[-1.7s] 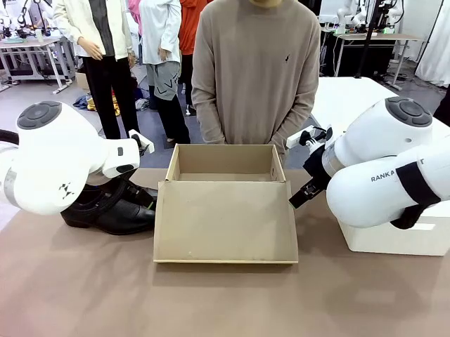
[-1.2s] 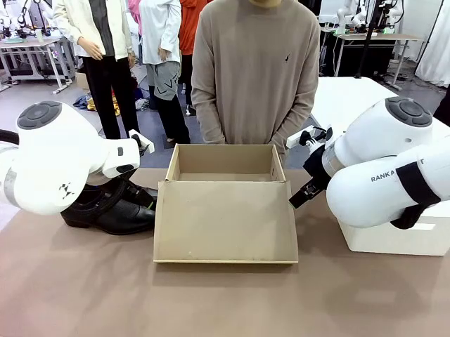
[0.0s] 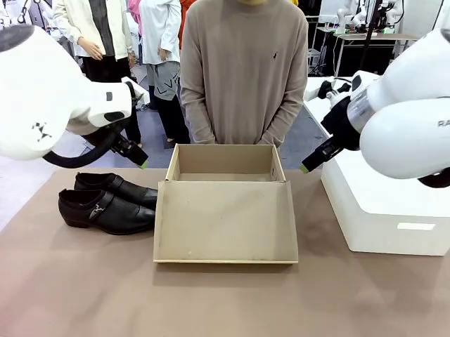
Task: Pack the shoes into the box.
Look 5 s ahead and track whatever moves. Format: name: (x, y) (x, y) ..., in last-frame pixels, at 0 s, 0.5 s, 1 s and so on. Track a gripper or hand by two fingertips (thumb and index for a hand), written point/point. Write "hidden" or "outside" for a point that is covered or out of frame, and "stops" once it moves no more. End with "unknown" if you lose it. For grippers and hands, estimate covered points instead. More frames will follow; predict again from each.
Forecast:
white tissue paper sheet: (387, 178) (387, 178) (387, 178) (387, 178) (387, 178) (387, 178) (388, 167) (377, 120) (332, 77) (298, 113) (263, 148)
hand on the left: outside outside outside outside outside outside outside (298, 101)/(304, 128) (272, 95)/(275, 107) (248, 109)/(243, 132) (224, 122)/(210, 157)
hand on the right: outside outside outside outside (252, 133)/(253, 145) (387, 158)/(410, 161) (388, 135)/(399, 132) (375, 53)/(384, 46) outside outside outside
robot's left gripper: (144, 164)/(119, 148) (139, 152)/(122, 132) (132, 137)/(125, 117) (131, 131)/(124, 115) (132, 133)/(123, 117) (132, 133)/(123, 117) (132, 133)/(123, 117) (127, 136)/(118, 117) (102, 134)/(104, 111) (80, 125)/(93, 106) (83, 133)/(94, 114)
robot's right gripper: (329, 151)/(304, 168) (333, 130)/(315, 150) (340, 121)/(330, 140) (335, 122)/(330, 142) stops

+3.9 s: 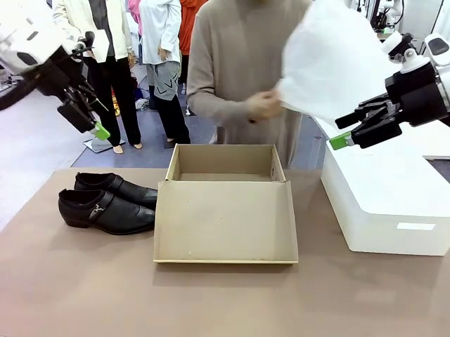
white tissue paper sheet: (339, 70) (304, 106) (270, 141) (236, 177) (231, 167) (229, 168) (229, 173) (225, 187) (226, 190) (226, 194) (225, 197)
hand on the left: (277, 92)/(282, 102) (253, 106)/(249, 127) (229, 120)/(217, 152) (205, 133)/(184, 178) (205, 114)/(208, 124) (186, 89)/(185, 99) (195, 129)/(169, 153) (176, 204)/(159, 218) (177, 179)/(159, 191) (175, 174)/(163, 183) (188, 186)/(179, 198)
hand on the right: outside outside outside (263, 110)/(271, 122) (261, 126)/(261, 136) (258, 142)/(261, 154) (234, 127)/(239, 138) (249, 138)/(253, 147) (266, 144)/(269, 154) outside outside
robot's left gripper: (108, 136)/(107, 114) (82, 126)/(94, 105) (83, 130)/(94, 111) (84, 138)/(95, 120) (85, 138)/(96, 119) (86, 145)/(96, 128) (93, 155)/(103, 138) (95, 162)/(105, 146) (95, 162)/(106, 146) (96, 164)/(107, 149) (98, 174)/(108, 160)

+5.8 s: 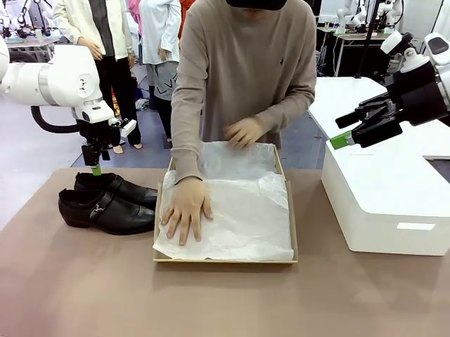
black leather shoe: (118, 192) (118, 192) (118, 192) (118, 192) (118, 192) (118, 191) (118, 189) (118, 186) (113, 176) (104, 155) (112, 140)
hand on the left: (211, 218)/(198, 240) (212, 214)/(199, 239) (205, 218)/(189, 240) (205, 204)/(197, 220) (202, 178)/(194, 184) (202, 155)/(195, 162) (213, 135)/(206, 144) (225, 116)/(220, 127) (234, 112)/(228, 123) (236, 124)/(229, 133) outside
hand on the right: (226, 133)/(229, 146) (215, 170)/(221, 179) (214, 162)/(210, 177) (245, 208)/(258, 214) (248, 178)/(254, 185) (246, 161)/(251, 166) (259, 156)/(266, 161) (275, 155)/(286, 159) (287, 159)/(297, 163) (288, 167)/(297, 172) outside
robot's left gripper: (98, 174)/(108, 160) (98, 176)/(108, 163) (99, 179)/(108, 166) (100, 184)/(109, 172) (100, 187)/(109, 176) (102, 188)/(109, 180) (104, 187)/(106, 185) (105, 186)/(105, 185) (100, 173)/(101, 172) (86, 149)/(86, 149) (93, 134)/(93, 134)

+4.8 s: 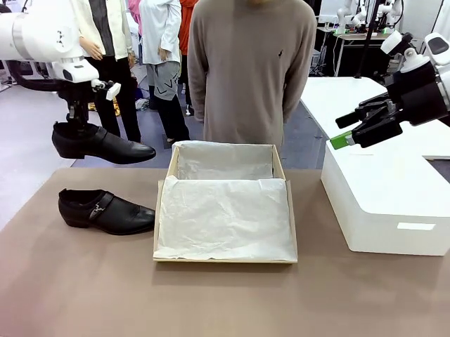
black leather shoe: (101, 143) (129, 136) (141, 138) (142, 138) (160, 136) (190, 136) (206, 143) (211, 146) (213, 147) (218, 150) (223, 154)
robot's left gripper: (86, 138)/(86, 138) (109, 130)/(109, 129) (123, 132)/(123, 132) (124, 133)/(124, 132) (140, 129)/(140, 129) (169, 131)/(169, 130) (188, 138)/(188, 138) (192, 141)/(192, 141) (192, 143)/(192, 142) (203, 143)/(203, 143) (204, 148)/(205, 147)

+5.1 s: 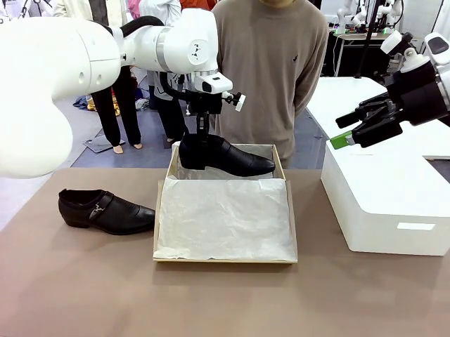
black leather shoe: (224, 156) (226, 161) (225, 166) (224, 168) (222, 174) (220, 183) stops
robot's left gripper: (205, 149)/(205, 148) (207, 155)/(207, 154) (207, 161)/(207, 160) (205, 163)/(205, 163) (205, 166)/(205, 164) (204, 163)/(203, 155) (197, 151)/(196, 141) (202, 154)/(200, 143) (202, 154)/(200, 143) (195, 144)/(196, 132) (150, 139)/(157, 126)

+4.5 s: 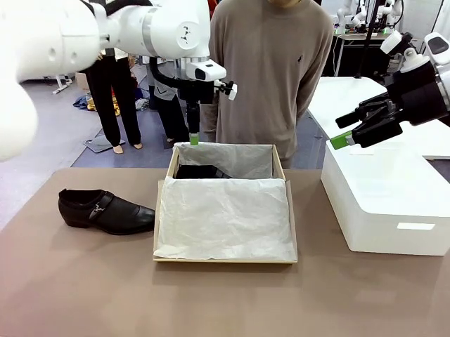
black leather shoe: (220, 183) (220, 183) (220, 183) (221, 179) (225, 163) (224, 168) (224, 169) stops
hand on the left: outside outside (203, 150)/(198, 159) (205, 170)/(201, 178) (211, 151)/(206, 157) (200, 149)/(197, 160) (187, 127)/(180, 137) (189, 135)/(179, 143) (196, 128)/(185, 139) (218, 146)/(207, 166) (224, 158)/(210, 178)
hand on the right: outside outside (263, 124)/(262, 134) (246, 129)/(243, 137) (237, 164)/(232, 177) (234, 167)/(230, 177) (233, 162)/(230, 176) (240, 147)/(240, 164) (257, 133)/(253, 142) (256, 155)/(262, 164) (237, 165)/(239, 174)
robot's left gripper: (195, 144)/(196, 132) (150, 139)/(157, 126) (117, 143)/(128, 128) (119, 148)/(129, 132) (118, 148)/(128, 132) (118, 148)/(129, 132) (104, 151)/(114, 135) (86, 167)/(97, 149) (82, 173)/(94, 156) (82, 173)/(94, 155) (81, 179)/(93, 162)

